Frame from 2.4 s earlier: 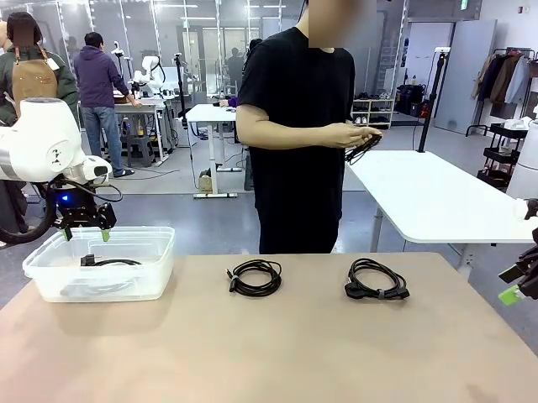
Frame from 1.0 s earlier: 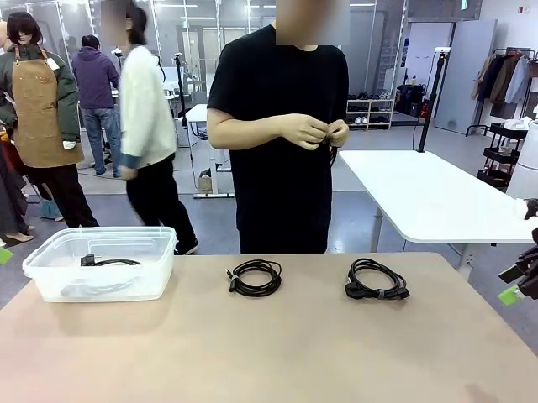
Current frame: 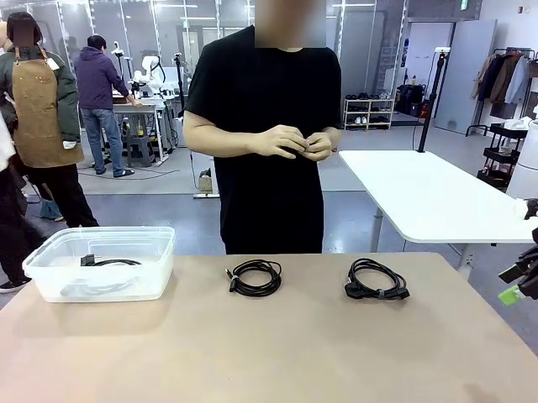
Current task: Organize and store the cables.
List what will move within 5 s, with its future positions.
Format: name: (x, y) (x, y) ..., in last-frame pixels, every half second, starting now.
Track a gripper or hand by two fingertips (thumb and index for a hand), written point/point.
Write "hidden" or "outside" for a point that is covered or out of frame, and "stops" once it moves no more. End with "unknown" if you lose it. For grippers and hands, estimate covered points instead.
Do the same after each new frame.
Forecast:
coiled black USB cable: (307, 161) (299, 165) (297, 167) (300, 168) (313, 166) (324, 160) (331, 155) (338, 149) stops
hand on the left: (300, 140)/(307, 144) (291, 149)/(297, 153) (286, 151)/(292, 156) (288, 152)/(293, 156) (305, 149)/(310, 150) (314, 143)/(320, 142) (320, 138)/(326, 137) (326, 133)/(332, 131) stops
hand on the right: (308, 140)/(305, 149) (296, 147)/(295, 156) (291, 150)/(290, 159) (294, 152)/(293, 159) (311, 147)/(309, 153) (321, 141)/(318, 146) (327, 134)/(326, 139) (333, 127)/(334, 133) (334, 122)/(336, 129) (334, 122)/(334, 129) (333, 126)/(332, 133)
robot's right gripper: (503, 281)/(502, 300) (503, 281)/(502, 300) (502, 281)/(502, 299) (451, 259)/(463, 282) (416, 262)/(430, 283) (386, 269)/(392, 290) (382, 280)/(385, 301) (380, 282)/(384, 304) (380, 297)/(380, 299) (381, 297)/(381, 299) (381, 291)/(381, 295)

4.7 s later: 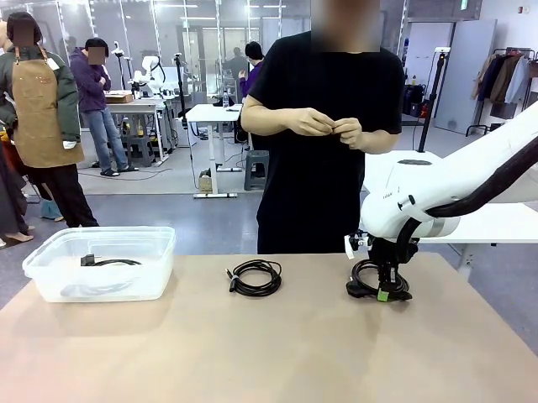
coiled black power cable: (378, 281) (377, 269) (352, 275) (335, 285) (335, 287) (313, 302) (291, 320) (269, 345) (267, 353) (266, 359) (266, 359)
coiled black USB cable: (339, 147) (337, 149) (336, 152) (336, 154) (339, 157) (341, 156) (342, 155) (343, 156) (345, 179) (347, 196) hidden
hand on the left: (329, 128)/(335, 126) (326, 132)/(332, 131) (325, 133)/(331, 136) (325, 134)/(332, 139) (330, 137)/(336, 139) (331, 137)/(337, 138) (332, 137)/(338, 136) (331, 137)/(337, 136) (331, 160)/(336, 159) (319, 187)/(321, 188) (260, 212)/(255, 219)
hand on the right: (335, 123)/(334, 130) (332, 128)/(331, 135) (330, 133)/(332, 139) (331, 136)/(334, 143) (335, 137)/(337, 142) (338, 135)/(338, 140) (340, 133)/(339, 138) (341, 134)/(340, 139) (343, 162)/(343, 169) (355, 197)/(358, 207) (389, 257)/(400, 268)
robot's left gripper: outside outside outside outside outside outside outside outside outside outside (25, 263)/(15, 237)
robot's right gripper: (381, 295)/(381, 299) (380, 280)/(381, 284) (361, 276)/(362, 280) (337, 299)/(337, 304) (338, 302)/(337, 307) (329, 308)/(329, 313) (290, 337)/(290, 344) (270, 362)/(270, 369) (264, 360)/(264, 372) (263, 343)/(260, 372) (288, 323)/(282, 358)

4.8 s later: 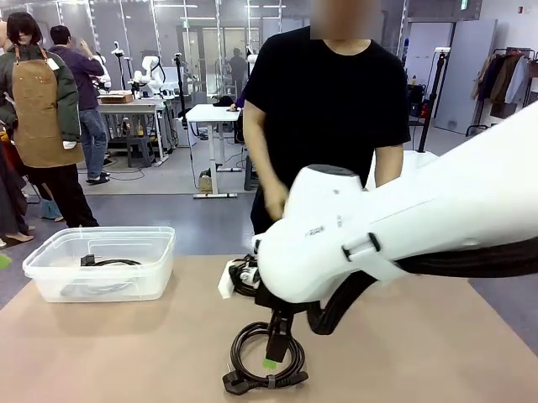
coiled black USB cable: hidden (387, 302) (394, 329) stops
hand on the left: (283, 214)/(278, 222) (225, 208)/(220, 214) (231, 224)/(227, 232) (231, 240)/(226, 248) (245, 251)/(240, 259) (245, 250)/(240, 259) outside outside outside (198, 235)/(191, 244) (204, 238)/(198, 246)
hand on the right: (383, 238)/(391, 249) (398, 285)/(413, 296) (408, 301)/(429, 315) (365, 231)/(368, 240) (350, 229)/(351, 237) (352, 242)/(355, 250) (350, 246)/(353, 253) (341, 244)/(344, 251) (320, 241)/(323, 248) (299, 241)/(302, 247) (303, 241)/(305, 248)
robot's left gripper: (0, 265)/outside (65, 265)/(59, 236) (116, 290)/(115, 254) (120, 293)/(119, 257) (129, 296)/(129, 259) (220, 326)/(218, 286) (264, 363)/(264, 321) (266, 385)/(265, 342) (272, 393)/(272, 352) (275, 401)/(274, 360) outside/(275, 364)
robot's right gripper: (272, 332)/(267, 366) (320, 312)/(313, 346) (358, 267)/(347, 294) (364, 268)/(354, 294) (370, 265)/(360, 290) (462, 262)/(460, 280) (536, 273)/(533, 289) outside outside outside outside

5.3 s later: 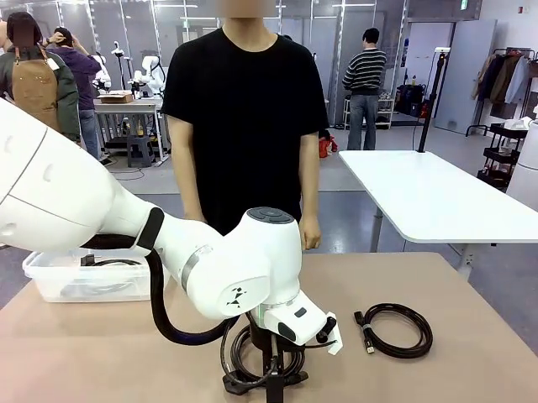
coiled black power cable: (266, 359) (266, 359) (268, 360) (263, 325) (240, 290) (235, 290) (200, 260) (131, 222) (89, 224) (99, 234) (104, 244)
hand on the left: (208, 239)/(202, 248) (210, 240)/(204, 249) (213, 241)/(207, 250) (213, 242)/(208, 250) (214, 243)/(210, 251) (214, 243)/(209, 249) (222, 241)/(218, 249) (227, 240)/(224, 246) (214, 243)/(211, 250) (195, 246)/(191, 253) (192, 247)/(189, 255)
hand on the right: (303, 243)/(306, 249) (303, 242)/(307, 249) (306, 243)/(310, 250) (308, 243)/(311, 250) (308, 240)/(312, 247) (308, 240)/(313, 248) (314, 243)/(317, 249) (323, 243)/(326, 249) (314, 240)/(318, 247) (289, 244)/(292, 251) (285, 246)/(288, 253)
robot's left gripper: outside/(273, 369) (274, 401)/(273, 376) (275, 392)/(274, 384) (271, 353)/(271, 345) (241, 311)/(243, 304) (237, 313)/(240, 305) (201, 281)/(204, 275) (123, 238)/(128, 232) (84, 240)/(87, 236) (97, 248)/(99, 244) (104, 255)/(106, 252)

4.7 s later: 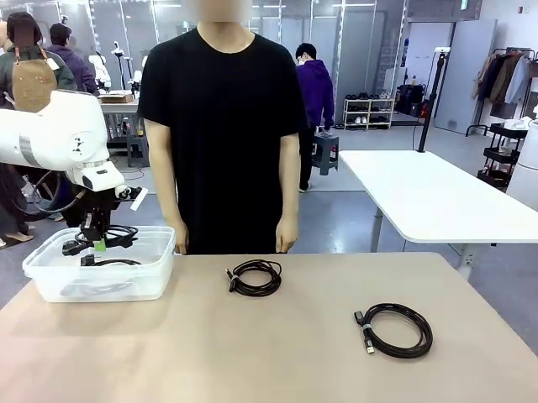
coiled black power cable: (103, 238) (104, 248) (113, 262) stops
hand on the left: (187, 247)/(183, 254) (196, 248)/(192, 255) (201, 248)/(198, 256) stops
hand on the right: (278, 246)/(282, 253) (289, 247)/(293, 254) (294, 247)/(298, 254) stops
robot's left gripper: (100, 249)/(103, 246) (104, 257)/(107, 251) (101, 255)/(110, 239) (99, 253)/(108, 237) (100, 254)/(109, 237) (100, 254)/(109, 237) (100, 253)/(109, 236) (89, 236)/(95, 219) (43, 262)/(58, 234) (33, 276)/(42, 244) (37, 287)/(49, 255)

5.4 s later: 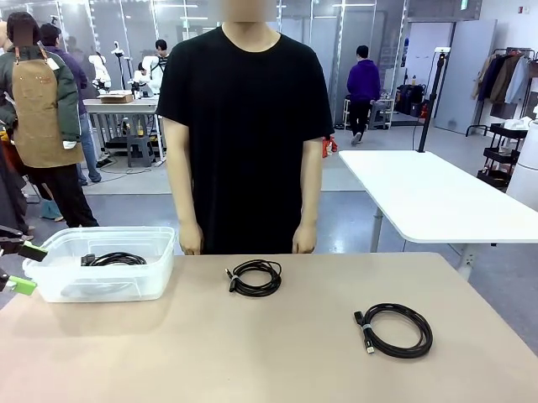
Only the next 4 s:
robot's left gripper: (34, 288)/(45, 257) (34, 288)/(45, 256) (34, 288)/(45, 256) (34, 288)/(45, 256) (34, 288)/(45, 256) (34, 288)/(45, 256) (34, 288)/(45, 256) (35, 288)/(47, 256) (118, 254)/(121, 231)

